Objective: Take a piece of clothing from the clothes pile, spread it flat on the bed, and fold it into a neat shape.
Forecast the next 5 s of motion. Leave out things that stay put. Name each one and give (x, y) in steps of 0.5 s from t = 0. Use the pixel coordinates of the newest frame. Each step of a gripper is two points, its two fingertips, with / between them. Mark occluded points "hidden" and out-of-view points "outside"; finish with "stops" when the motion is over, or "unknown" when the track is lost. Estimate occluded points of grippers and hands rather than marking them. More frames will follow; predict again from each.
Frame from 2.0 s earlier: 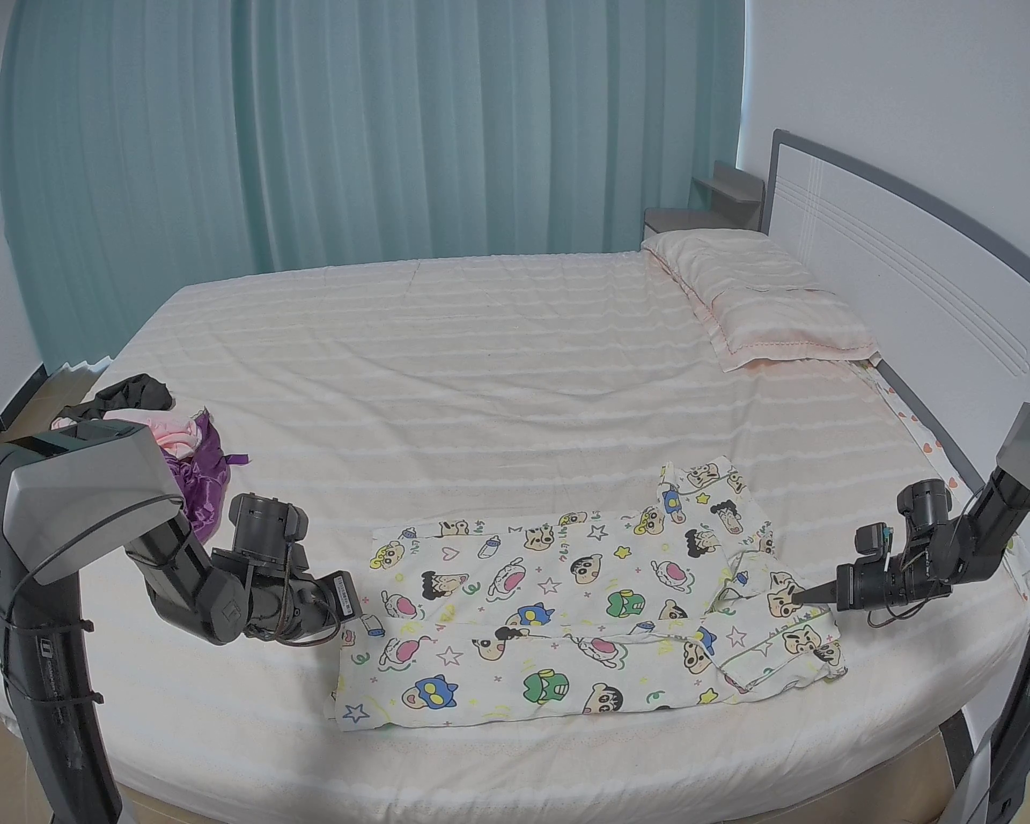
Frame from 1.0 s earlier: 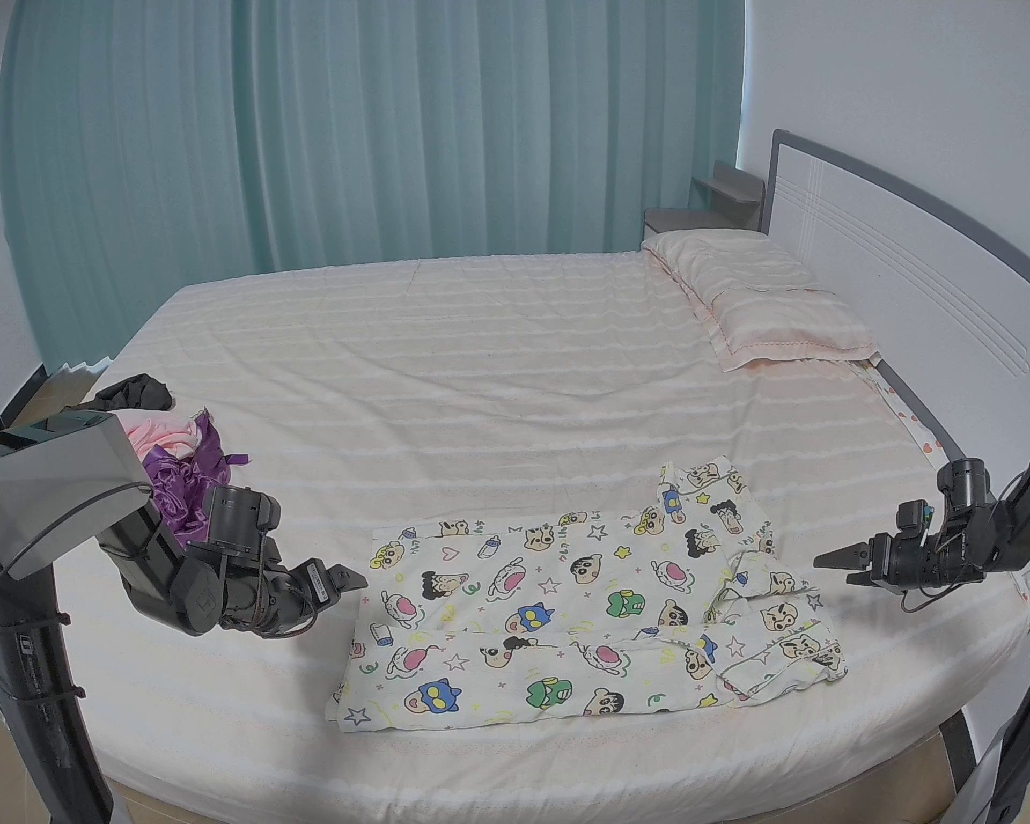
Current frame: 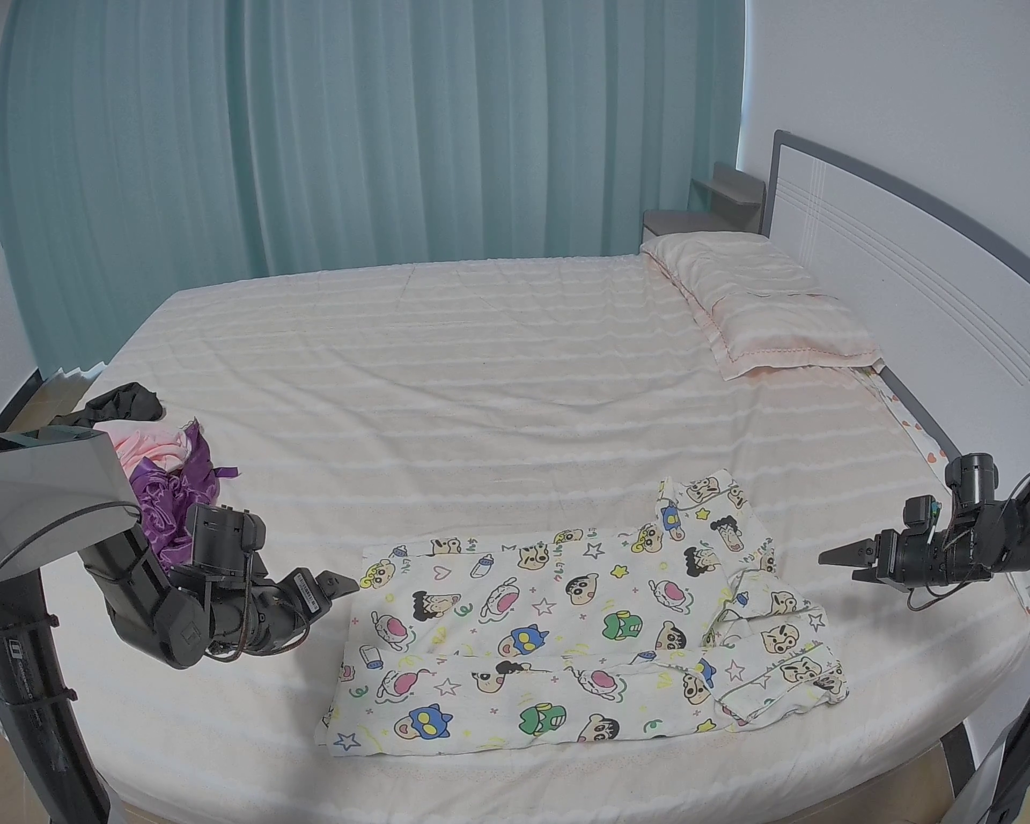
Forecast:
robot's left gripper: (302, 632)/(356, 593) (319, 589)/(374, 551) (344, 574)/(403, 557) (355, 573)/(413, 556) (364, 567)/(422, 550) (380, 555)/(383, 554) (365, 531)/(369, 530) (358, 546)/(371, 542) (355, 563)/(411, 547) (378, 549)/(380, 548) (370, 520)/(372, 519)
robot's right gripper: (820, 559)/(853, 575) (806, 564)/(839, 578) (792, 572)/(828, 583) (784, 579)/(820, 589) (782, 581)/(819, 591) (782, 582)/(819, 592) (782, 582)/(819, 592) (782, 583)/(818, 593) (780, 585)/(816, 595) (776, 580)/(812, 590) (762, 523)/(801, 541)

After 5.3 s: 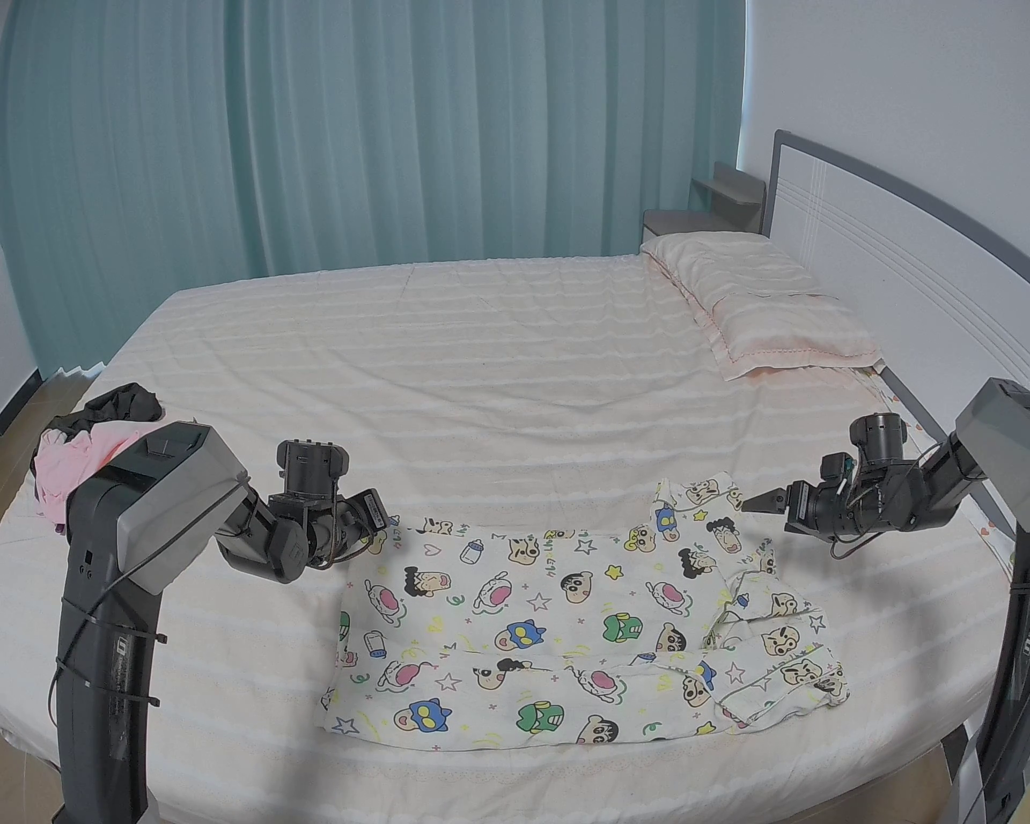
robot's right gripper: (744, 506)/(785, 525) (726, 502)/(766, 522) (701, 514)/(722, 526) (725, 517)/(727, 518) (741, 507)/(742, 508) (750, 512)/(751, 513) (766, 540)/(767, 541) (753, 527)/(775, 541) (749, 531)/(779, 556) (729, 523)/(758, 558) (730, 535)/(739, 547)

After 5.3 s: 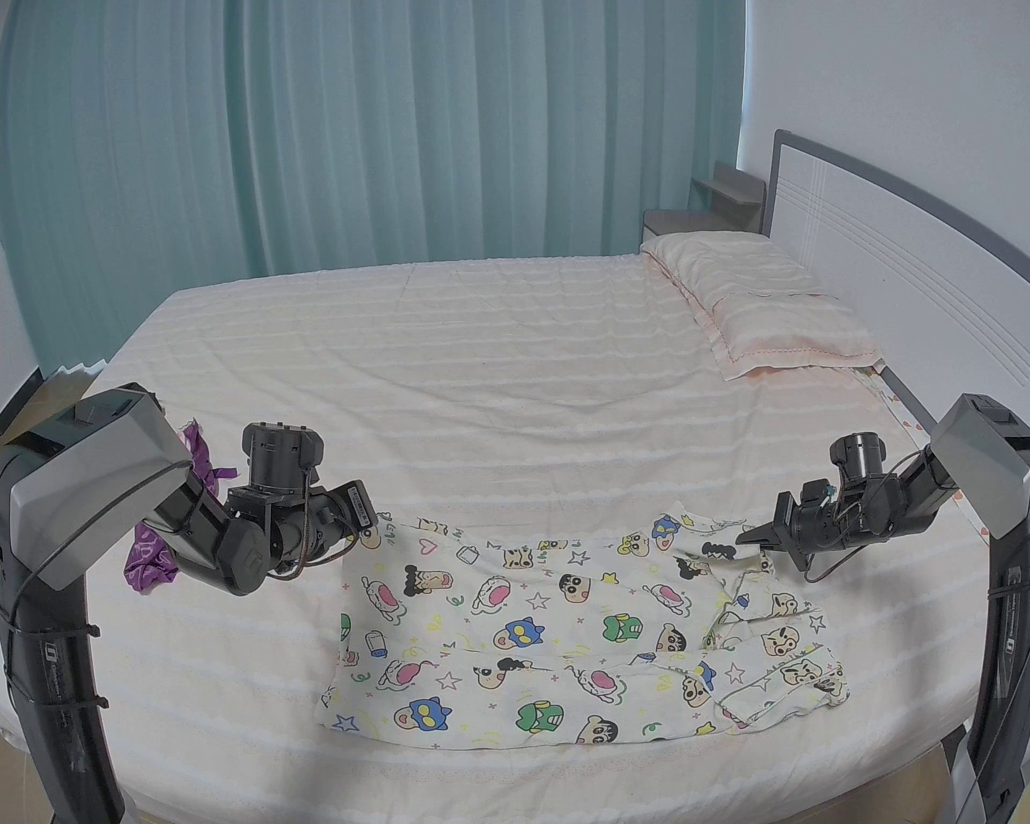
white cartoon-print shirt: (576, 629) (578, 621) (581, 616) (583, 612) (583, 627) (585, 649) (586, 665) stops
robot's left gripper: (359, 511)/(362, 510) (362, 489)/(365, 488) (364, 481)/(367, 480) (363, 493)/(366, 492) (353, 512)/(357, 511) (340, 561)/(343, 561) (341, 604)/(344, 605) (314, 612)/(382, 615) (287, 616)/(338, 581) (286, 651)/(317, 595) (286, 660)/(317, 605)
robot's right gripper: (741, 539)/(742, 540) (772, 509)/(773, 511) (779, 490)/(780, 492) (782, 493)/(783, 495) (793, 528)/(794, 530) (801, 592)/(803, 593) (805, 651)/(806, 652) (789, 650)/(828, 654) (810, 595)/(846, 611) (776, 583)/(812, 587) (769, 603)/(789, 603)

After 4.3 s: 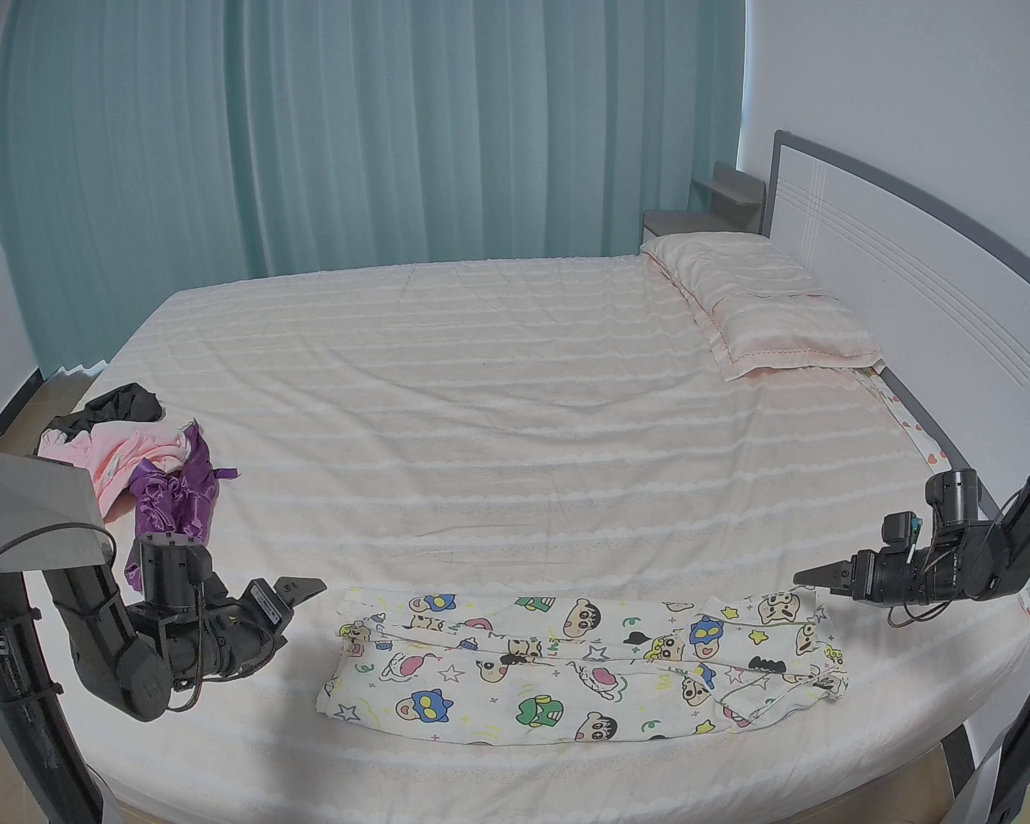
robot's left gripper: (285, 644)/(320, 591) (286, 658)/(317, 603) (286, 661)/(317, 606) (286, 661)/(317, 606) (286, 661)/(317, 606) (286, 662)/(318, 607) (286, 662)/(318, 607) (285, 656)/(316, 601) (288, 658)/(318, 605) (310, 655)/(355, 606) (333, 595)/(395, 560)
robot's right gripper: (792, 578)/(828, 587) (763, 598)/(800, 598) (780, 599)/(782, 599) (780, 566)/(782, 566) (769, 566)/(776, 566) (765, 555)/(808, 560) (725, 531)/(770, 541) (717, 619)/(764, 631) (728, 621)/(775, 634) (750, 596)/(790, 612) (753, 602)/(791, 614)

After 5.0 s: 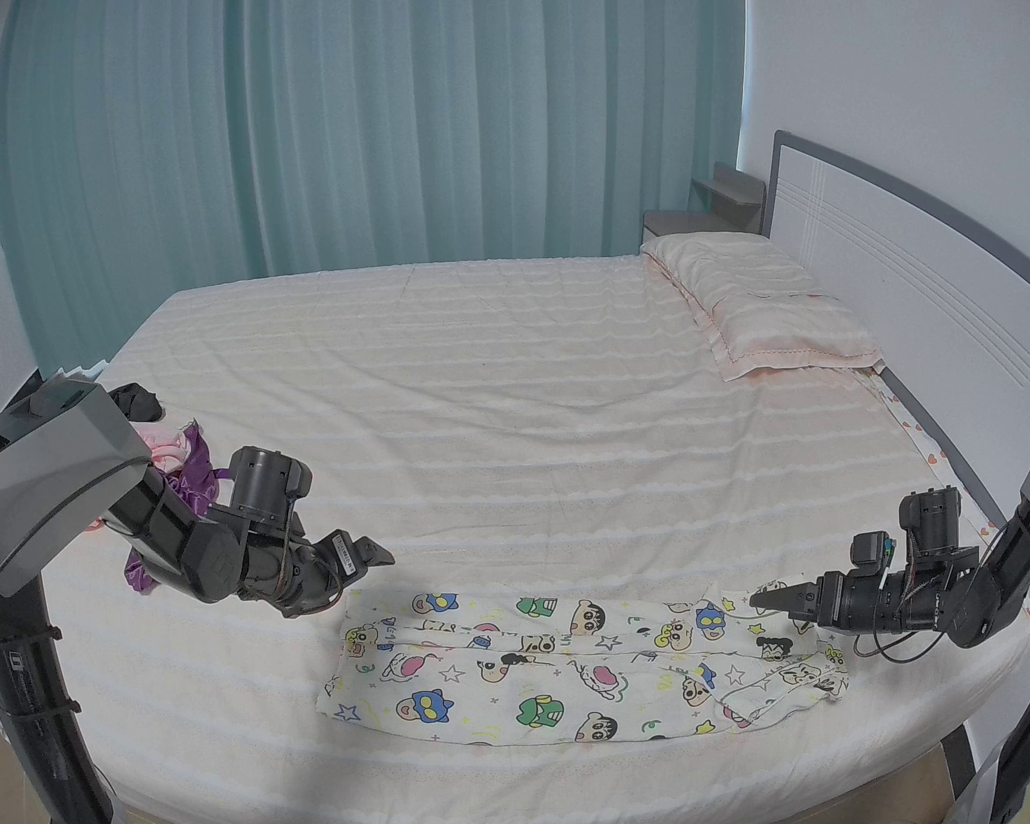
robot's left gripper: (333, 595)/(395, 560) (364, 598)/(425, 569) (369, 616)/(430, 589) (358, 666)/(424, 652) (364, 625)/(432, 609) (396, 610)/(466, 590) (402, 632)/(474, 615) (383, 677)/(459, 667) (367, 674)/(443, 661) (323, 636)/(388, 609) (331, 658)/(395, 631)
robot's right gripper: (753, 602)/(791, 614) (749, 624)/(787, 633) stops

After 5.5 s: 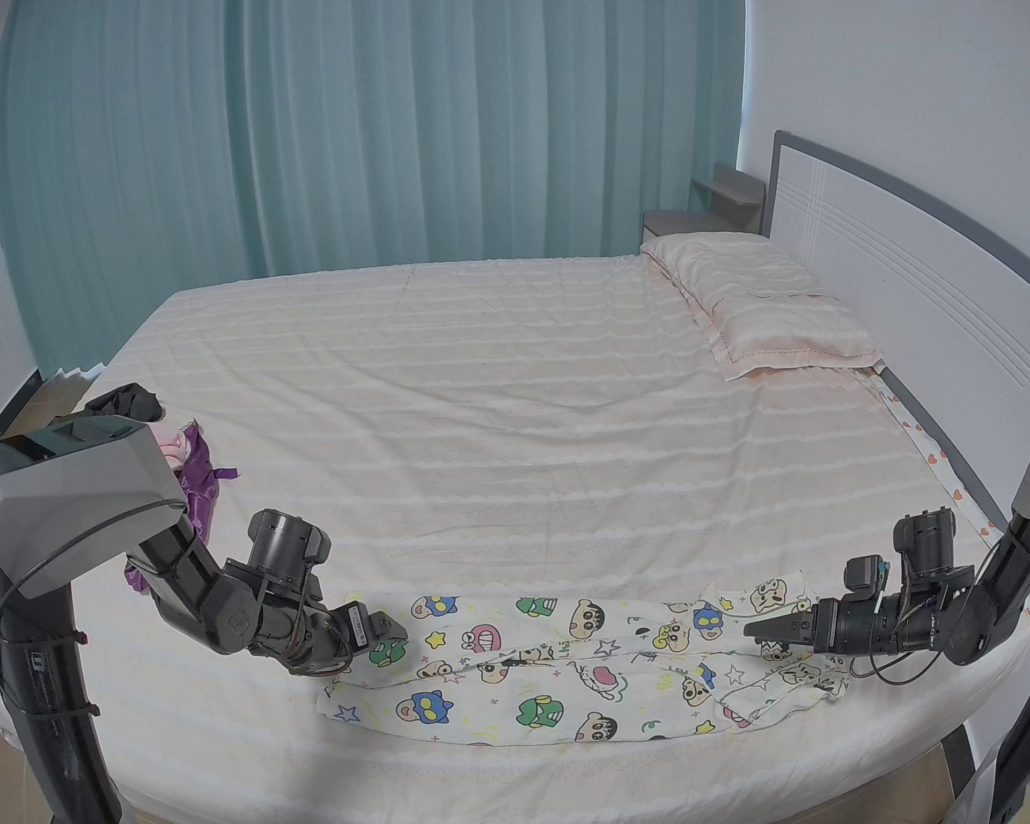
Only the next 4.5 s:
robot's left gripper: (338, 663)/(401, 639) (356, 657)/(358, 656) (345, 627)/(347, 627) (346, 619)/(349, 618) (326, 649)/(389, 622) (342, 659)/(406, 631) (334, 659)/(398, 631) (352, 657)/(354, 656) (339, 620)/(342, 618) (344, 566)/(347, 565)
robot's right gripper: (748, 628)/(785, 636) (749, 626)/(786, 634) (749, 626)/(786, 634) (749, 626)/(786, 634) (749, 626)/(786, 635) (749, 626)/(786, 635) (749, 626)/(786, 635) (749, 626)/(787, 635) (749, 625)/(787, 634) (760, 602)/(798, 616)

